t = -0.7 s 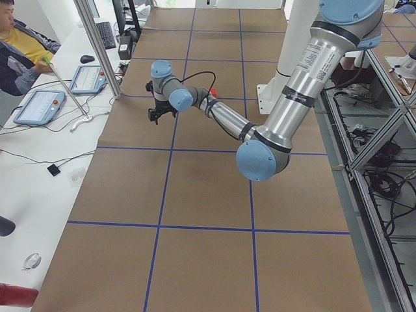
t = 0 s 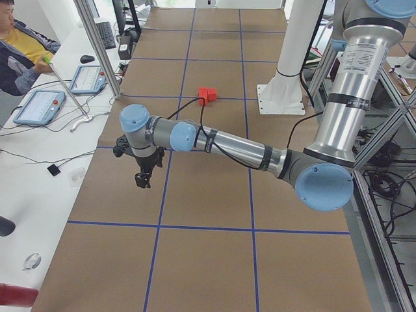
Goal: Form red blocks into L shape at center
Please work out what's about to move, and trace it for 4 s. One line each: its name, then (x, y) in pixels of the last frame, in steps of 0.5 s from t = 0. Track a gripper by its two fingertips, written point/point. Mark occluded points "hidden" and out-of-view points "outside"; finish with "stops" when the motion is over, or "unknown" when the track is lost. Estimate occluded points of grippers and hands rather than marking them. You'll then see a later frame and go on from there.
robot's left gripper: (149, 187)/(160, 168) (166, 216)/(173, 194) (180, 228)/(187, 205) stops

